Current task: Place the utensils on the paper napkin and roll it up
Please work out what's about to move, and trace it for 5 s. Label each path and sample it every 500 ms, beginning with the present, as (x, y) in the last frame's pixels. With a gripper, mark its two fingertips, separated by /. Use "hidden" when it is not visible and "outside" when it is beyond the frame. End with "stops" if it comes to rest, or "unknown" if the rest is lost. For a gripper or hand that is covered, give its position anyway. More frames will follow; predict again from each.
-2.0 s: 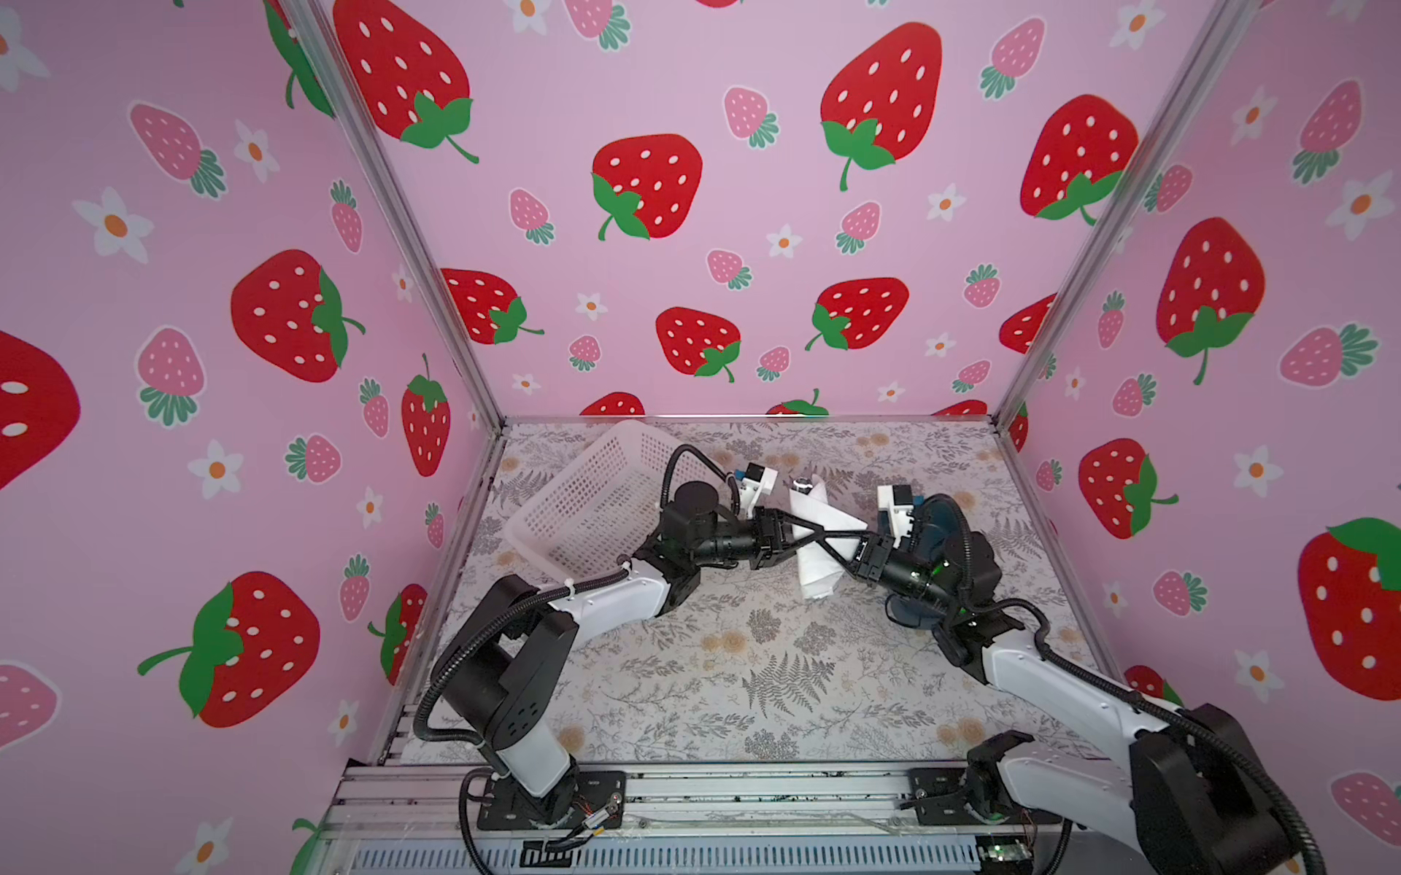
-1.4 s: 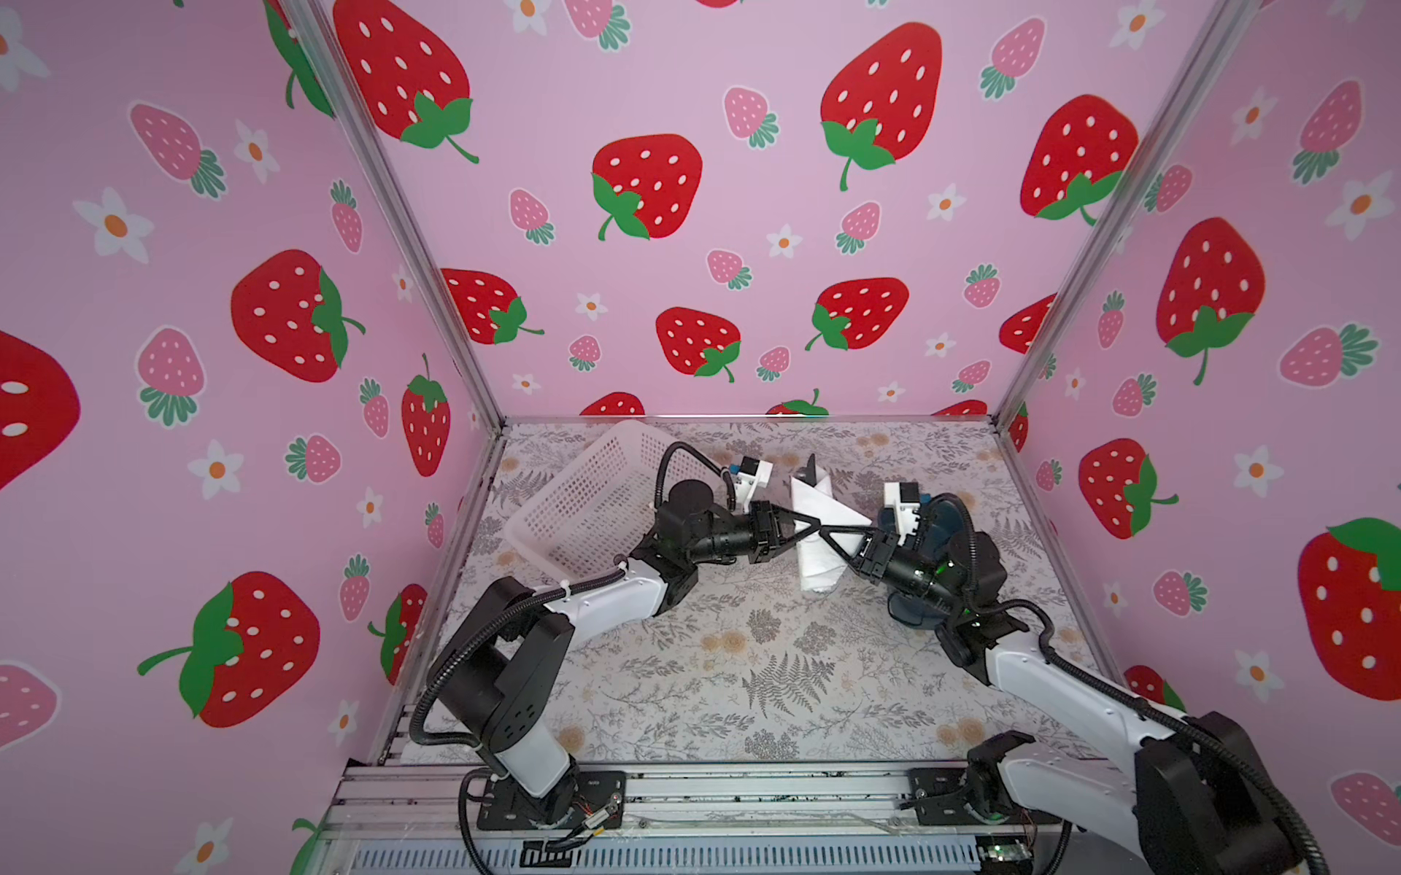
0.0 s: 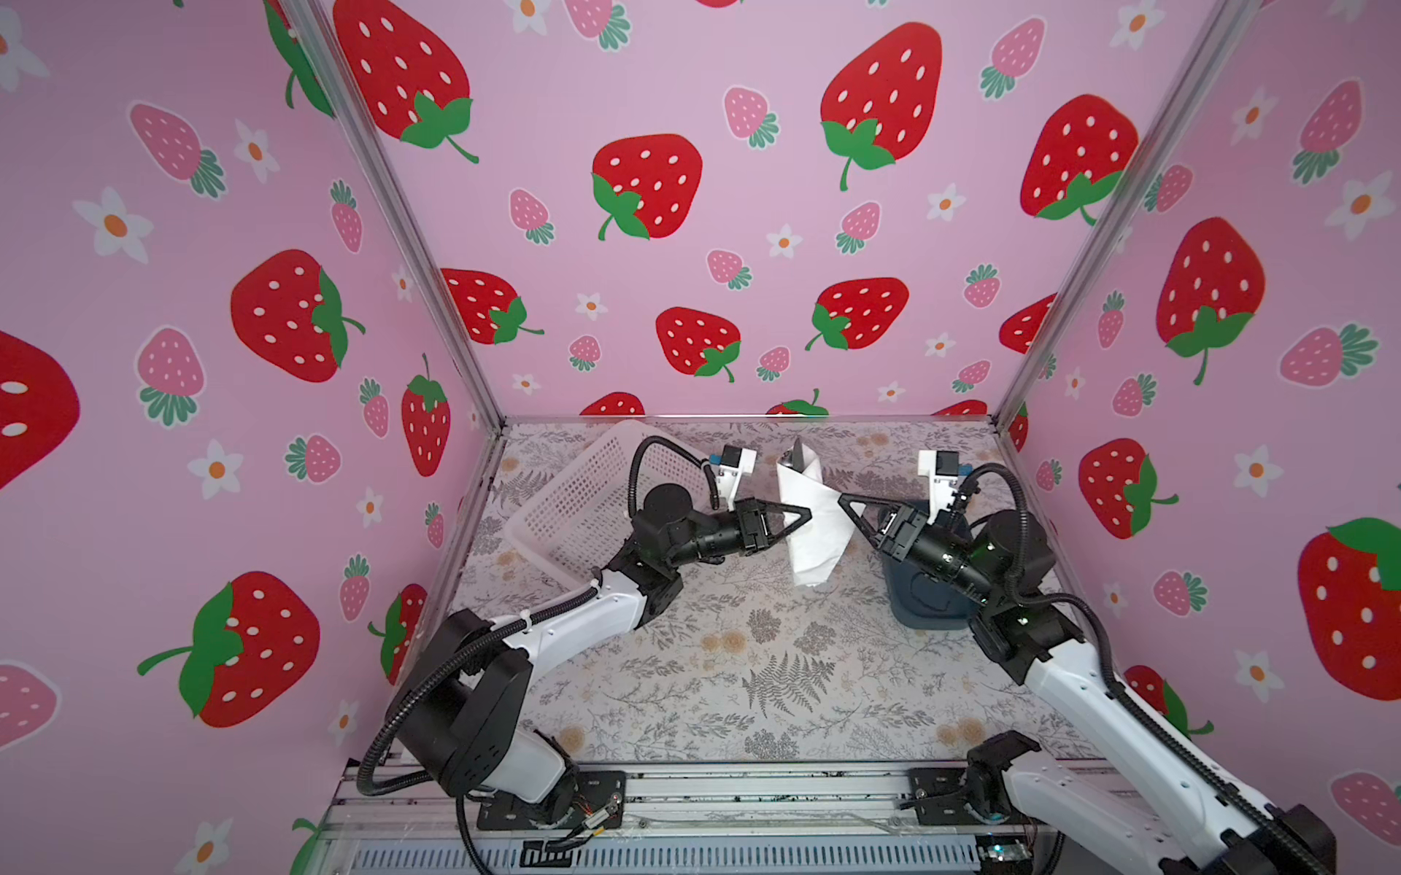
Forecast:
robot's right gripper: (842, 497)/(846, 501) (861, 478)/(867, 478) (799, 506)/(816, 507) (805, 509)/(823, 511) (797, 516)/(813, 517) (789, 523)/(800, 523) (792, 524)/(801, 524) (786, 530)/(793, 529) stops

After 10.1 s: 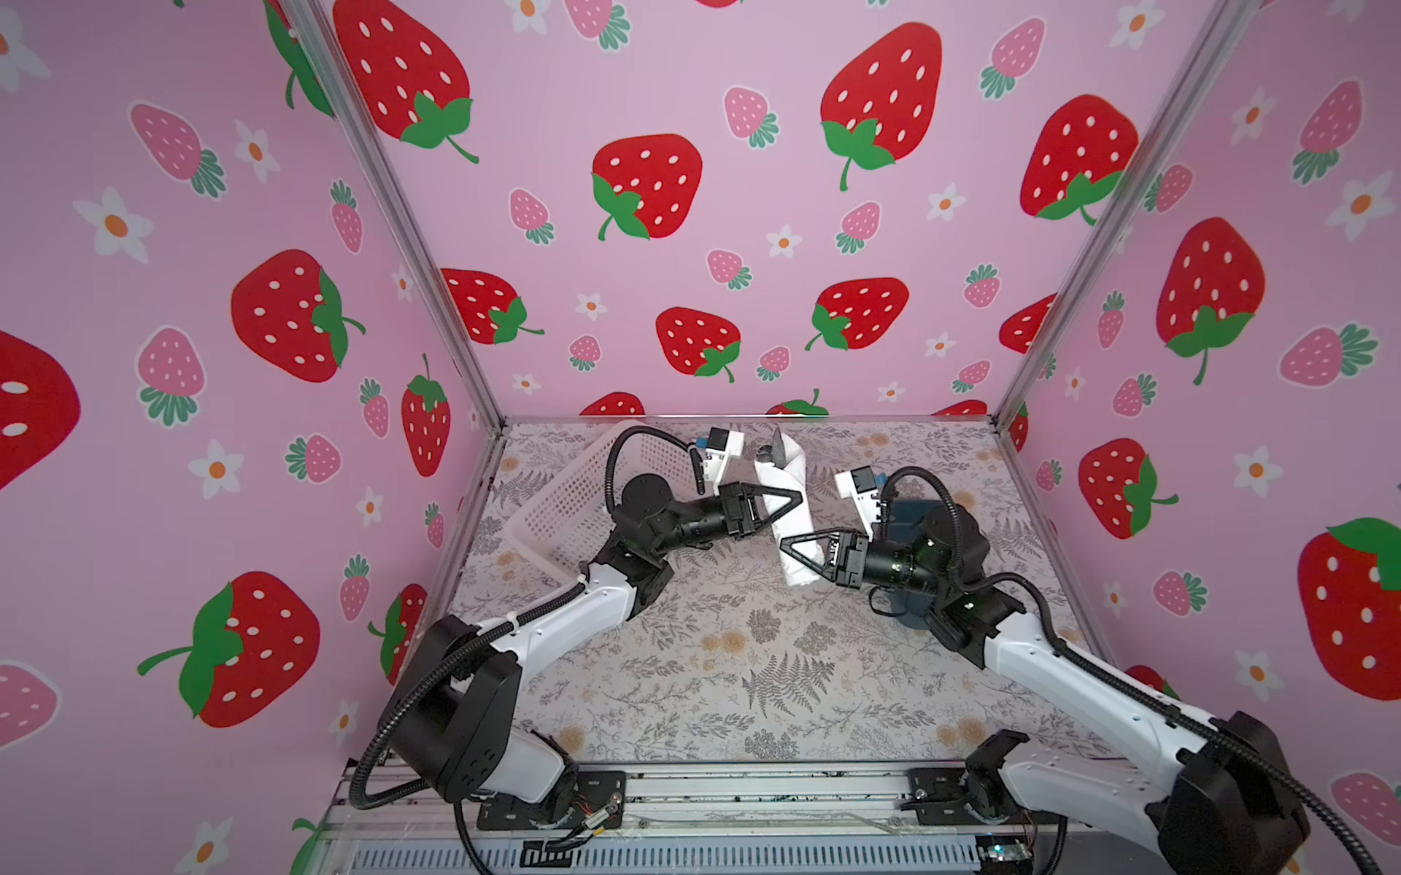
white napkin roll with utensils: (788, 514) (792, 511) (795, 510) (795, 510) (795, 510) (788, 510) (781, 510) (773, 510) (770, 512) (757, 507) (705, 485)
robot's left gripper: (798, 498)/(799, 498) (802, 511)/(808, 508) (805, 515)/(811, 512) (808, 509)/(809, 508) (808, 508)/(809, 508) (807, 508)/(810, 507) (807, 507)/(808, 506) (785, 504)/(786, 504) (781, 510)/(782, 509) (774, 505)/(776, 504) (714, 473)/(715, 471)
robot's right gripper: (781, 544)/(781, 544) (784, 541)/(785, 541) (785, 540)/(785, 540) (786, 540)/(786, 540) (791, 540)/(792, 539) (791, 543)/(791, 542) (791, 542)/(791, 542) (794, 533)/(801, 535) (808, 526)/(816, 532) (814, 524)/(825, 532) (815, 539)/(832, 546)

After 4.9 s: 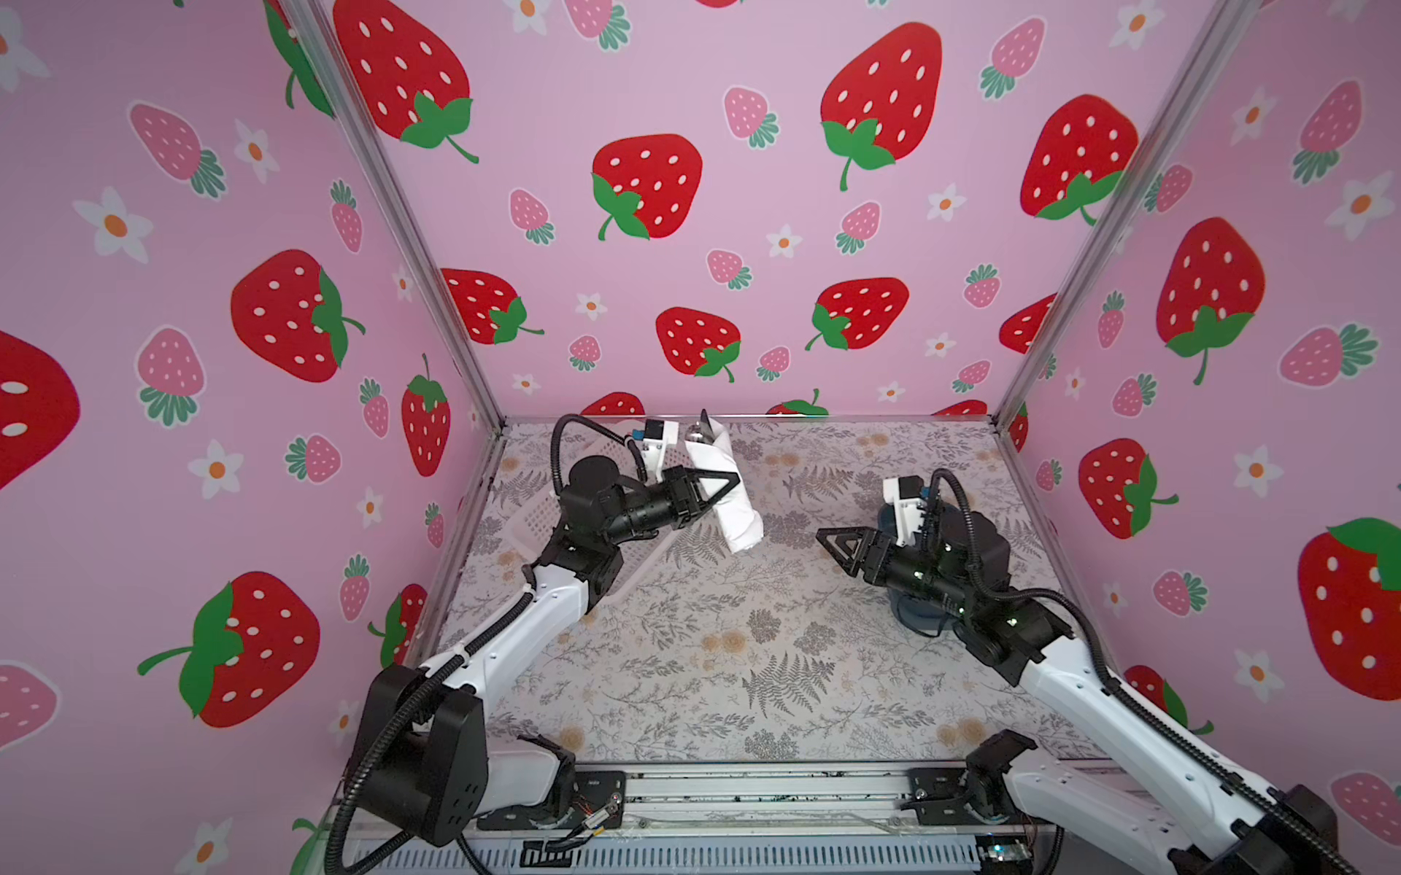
white napkin roll with utensils: (725, 486) (650, 483) (608, 481) (606, 485) (617, 493) (648, 510) (689, 532) (706, 546) (715, 557) stops
white plastic basket: (615, 510) (618, 510) (620, 510) (620, 510) (649, 519) (675, 527) stops
robot's left gripper: (734, 479)/(734, 478) (649, 470)/(650, 469) (614, 474)/(615, 473) (613, 476)/(614, 474) (617, 481)/(618, 480) (678, 520)/(679, 519) (701, 531)/(703, 529) (717, 545)/(719, 544) (727, 557)/(729, 556) stops
robot's right gripper: (820, 532)/(836, 540) (799, 552)/(815, 560) (700, 522)/(723, 532) (661, 514)/(686, 529) (723, 516)/(735, 522) (727, 532)/(745, 535) (766, 530)/(787, 537) (786, 548)/(805, 557) (789, 558)/(808, 568) stops

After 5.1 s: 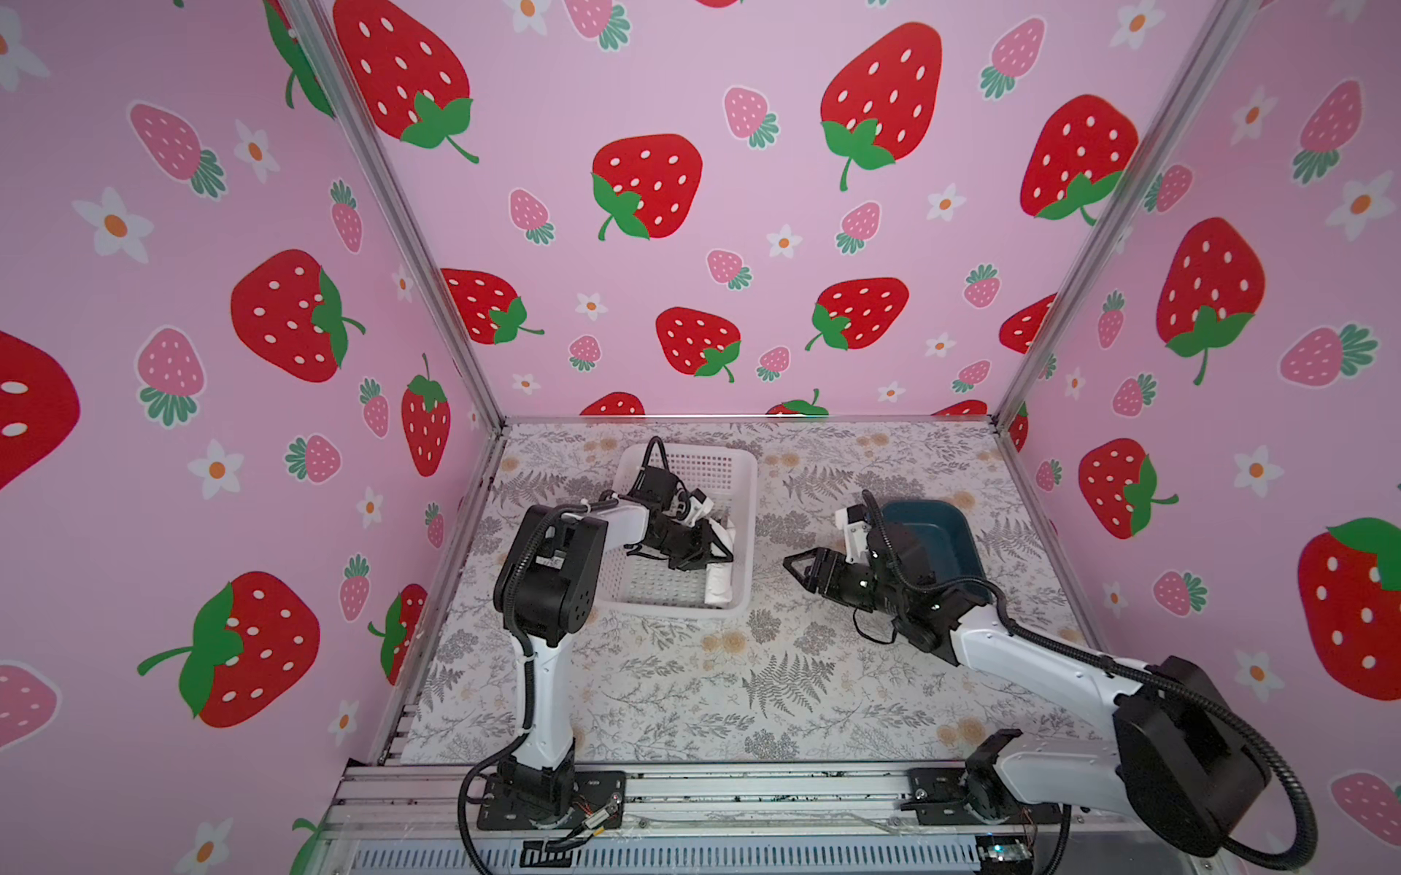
robot's left gripper: (727, 562)/(733, 559) (723, 557)/(736, 550) (714, 553)/(740, 545) (704, 556)/(734, 547) (706, 548)/(726, 543) (700, 560)/(718, 555) (706, 559)/(713, 556) (711, 561)/(719, 559) (688, 537)/(715, 532) (583, 524)/(637, 512) (491, 550)/(545, 522)
robot's right gripper: (786, 561)/(804, 571) (786, 560)/(804, 572) (786, 560)/(804, 571) (786, 560)/(804, 571) (786, 560)/(804, 571) (786, 560)/(804, 571) (786, 560)/(804, 571) (786, 560)/(804, 571) (816, 540)/(844, 550) (913, 522)/(972, 535) (951, 543)/(1007, 559)

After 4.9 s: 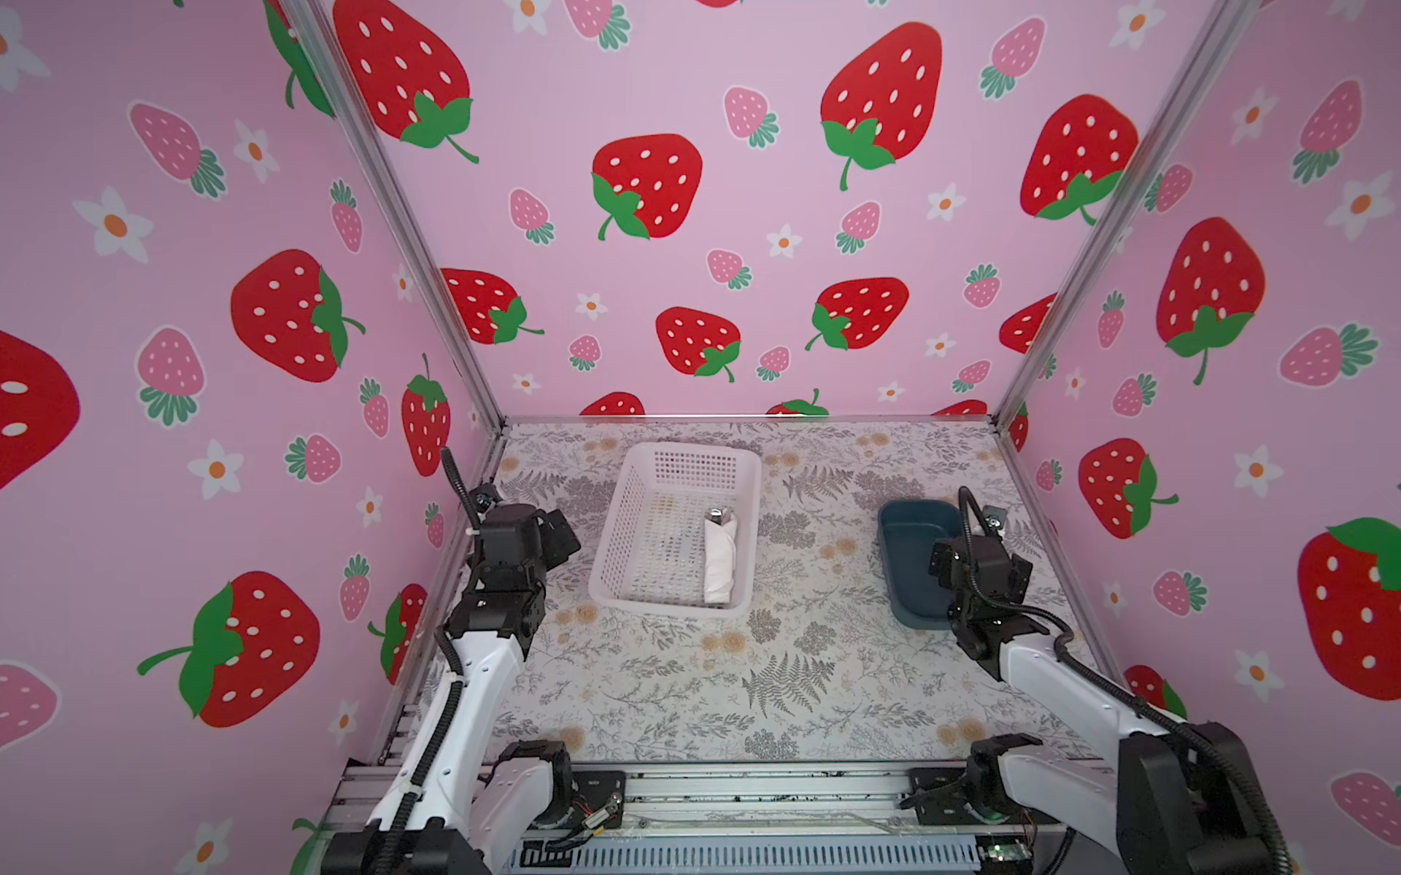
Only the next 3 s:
robot's left gripper: (499, 547)/(553, 519) (504, 564)/(557, 543) (537, 547)/(587, 535) (552, 547)/(602, 540) stops
robot's right gripper: (954, 540)/(1010, 558) (929, 540)/(984, 547) (923, 534)/(979, 537) (927, 531)/(983, 535) (917, 539)/(971, 540) (923, 526)/(977, 531) (923, 527)/(977, 531)

